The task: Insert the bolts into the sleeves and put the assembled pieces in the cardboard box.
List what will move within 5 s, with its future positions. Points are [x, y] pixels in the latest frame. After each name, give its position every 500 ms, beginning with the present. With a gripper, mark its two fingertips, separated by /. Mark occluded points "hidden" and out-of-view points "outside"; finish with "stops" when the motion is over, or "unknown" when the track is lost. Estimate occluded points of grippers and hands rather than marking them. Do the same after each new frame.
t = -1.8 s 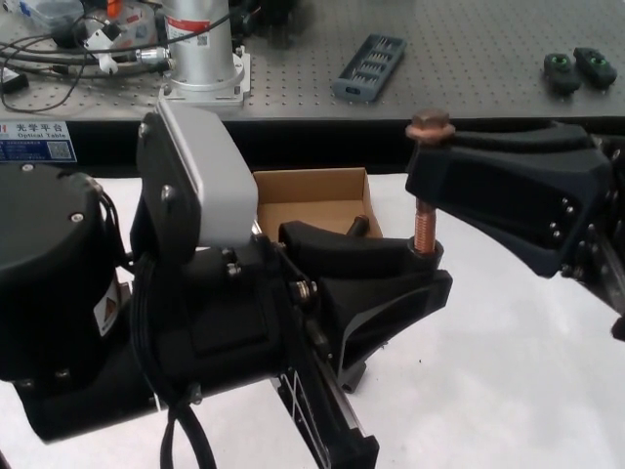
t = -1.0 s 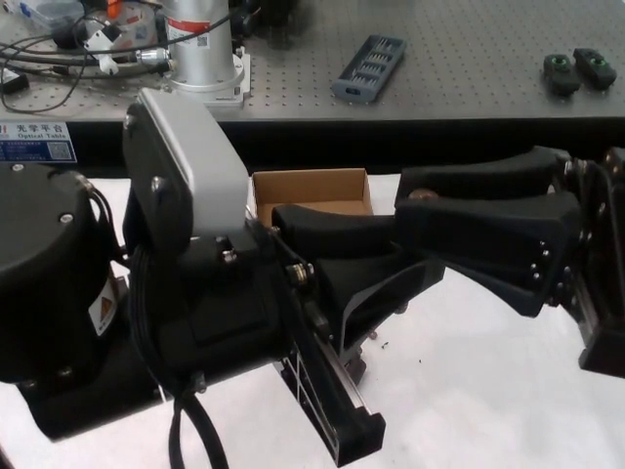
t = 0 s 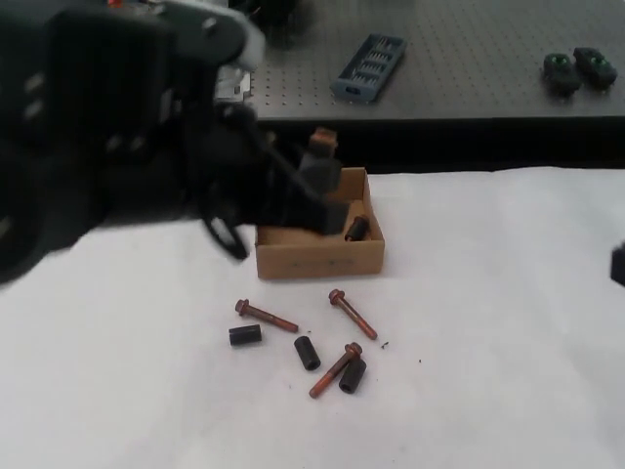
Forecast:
copper flange bolt: [317, 168] [338, 164] [341, 176] [336, 216] [339, 228] [342, 230] [343, 230] [343, 230] hidden hidden hidden
black sleeve: [318, 164] [340, 157] [344, 164] hidden hidden [342, 228] [342, 228] [342, 228] hidden hidden hidden
robot's left gripper: [323, 80]/[342, 90] [377, 67]/[393, 71] [370, 106]/[383, 109] [364, 167]/[376, 170] [369, 179]/[380, 182] [367, 176]/[384, 180] [357, 42]/[359, 43] [291, 103]/[291, 103] [195, 203]/[196, 203] [67, 306]/[68, 306] [10, 371]/[10, 371]
robot's right gripper: outside outside outside outside outside outside outside [512, 209]/[515, 208] [360, 242]/[372, 229] [254, 260]/[261, 242] [237, 315]/[245, 288]

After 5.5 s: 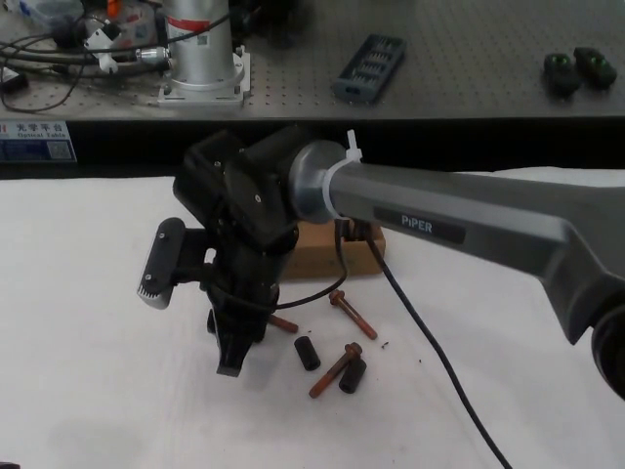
robot's left gripper: [9, 390]/[10, 390] [9, 390]/[10, 391] [9, 391]/[10, 391] [10, 392]/[11, 393] [92, 352]/[93, 352] [159, 255]/[160, 255] [302, 160]/[303, 160] [380, 189]/[381, 189] [348, 210]/[371, 196] [368, 218]/[391, 203] [379, 237]/[402, 222]
robot's right gripper: [225, 341]/[232, 315] [240, 334]/[247, 309] [248, 354]/[254, 331] [237, 359]/[243, 351] [275, 259]/[283, 252] [461, 193]/[471, 187] outside outside outside stops

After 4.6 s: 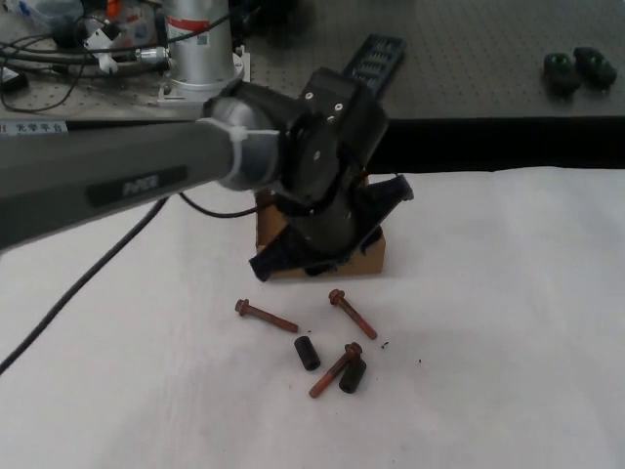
black sleeve: hidden hidden hidden hidden hidden hidden [548, 330] [414, 329] [362, 312] [345, 294] [351, 276]
copper flange bolt: [353, 314] [353, 314] [353, 314] [355, 315] [368, 299] [382, 225] [391, 177] [383, 235] [380, 229] [376, 215] [373, 198]
robot's left gripper: [376, 213]/[399, 197] [377, 246]/[400, 232] [383, 272]/[404, 258] [389, 274]/[398, 269] [404, 266]/[410, 262] [443, 95]/[451, 94] [427, 82]/[436, 83] [409, 141]/[416, 147] [397, 138]/[404, 147] [386, 103]/[393, 113] [383, 99]/[390, 109]
robot's right gripper: outside outside outside outside outside outside [555, 360]/[562, 350] [430, 350]/[434, 339] [334, 331]/[337, 321] [334, 324]/[337, 314] [340, 298]/[344, 289]

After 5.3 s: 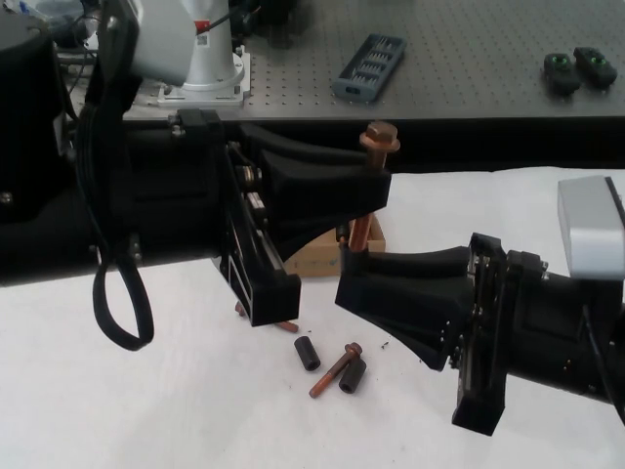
black sleeve: [355, 265] [358, 255] [361, 243] [363, 208] [364, 159] [361, 126] [338, 158] [314, 190] [318, 203] [331, 218] [313, 223]
copper flange bolt: [370, 188] [372, 184] [371, 186] [369, 172] [368, 150] [362, 139] [339, 168] [315, 197] [319, 211] [333, 226] [316, 229]
robot's left gripper: [381, 88]/[388, 98] [381, 79]/[388, 89] [380, 77]/[387, 88] [356, 64]/[392, 98] [277, 11]/[324, 35] [125, 144]/[143, 152] [101, 217]/[120, 225] [99, 219]/[118, 228] [111, 278]/[129, 287] [121, 306]/[138, 315] [121, 307]/[138, 315]
robot's right gripper: [343, 284]/[348, 274] [344, 272]/[348, 262] [346, 265]/[350, 255] [351, 253]/[354, 243] [360, 224]/[366, 219] [348, 121]/[357, 122] [318, 137]/[327, 138] [311, 184]/[319, 185] [315, 203]/[324, 204] [320, 214]/[333, 215] [321, 220]/[333, 221]

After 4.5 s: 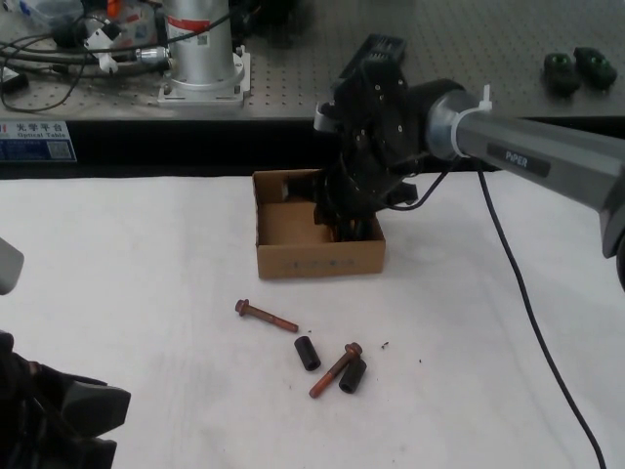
black sleeve: [331, 218] [313, 223] [295, 228] [277, 233] hidden hidden hidden hidden [332, 223] stops
copper flange bolt: [333, 226] [316, 229] [298, 233] [280, 235] hidden hidden hidden hidden [332, 228] stops
copper flange bolt: [266, 317] [266, 317] [266, 317] [266, 317] [266, 317] [265, 317] [264, 317] [262, 318] [282, 285] [337, 202] [496, 122]
robot's left gripper: [121, 306]/[138, 315] [121, 307]/[138, 315] [126, 309]/[142, 317] [125, 309]/[142, 317] [125, 309]/[142, 317] [125, 309]/[142, 317] [126, 309]/[142, 317] [126, 309]/[142, 317] [126, 309]/[143, 317] [156, 299]/[170, 307] [266, 289]/[290, 285]
robot's right gripper: [320, 214]/[333, 215] [321, 220]/[333, 221] [313, 223]/[336, 224] [328, 170]/[351, 164] [259, 205]/[279, 191] [254, 280]/[272, 264] [254, 299]/[271, 284] [240, 325]/[255, 309] [253, 312]/[257, 309] [303, 212]/[307, 209] [472, 60]/[477, 58]

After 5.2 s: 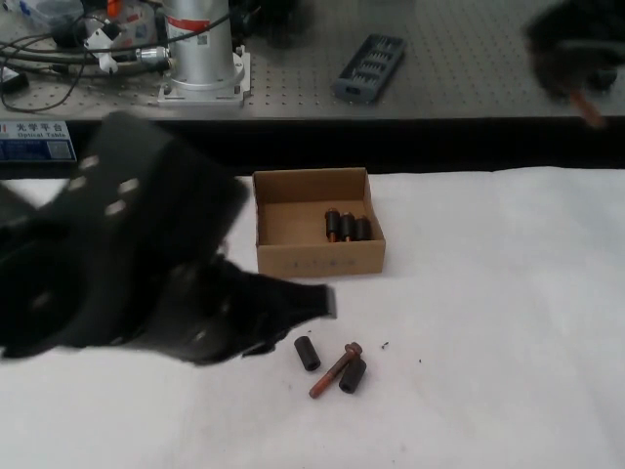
copper flange bolt: [570, 91] hidden hidden hidden hidden hidden hidden hidden [456, 215] [377, 256] [298, 296]
black sleeve: [307, 353] [307, 353] [307, 353] [307, 353] [307, 353] [308, 350] [313, 354] [318, 359] [317, 363] [307, 366] [297, 369]
robot's left gripper: [290, 266]/[316, 262] [344, 244]/[367, 239] [361, 279]/[383, 275] [349, 308]/[370, 304] [345, 322]/[364, 316] [352, 317]/[368, 313] [353, 200]/[371, 200] [348, 253]/[365, 261] [317, 308]/[329, 331] [283, 348]/[293, 378] [276, 333]/[286, 364]
robot's right gripper: [576, 48]/[583, 47] outside outside outside outside outside outside outside [371, 230]/[370, 224] [316, 234]/[316, 227] [273, 281]/[273, 274]

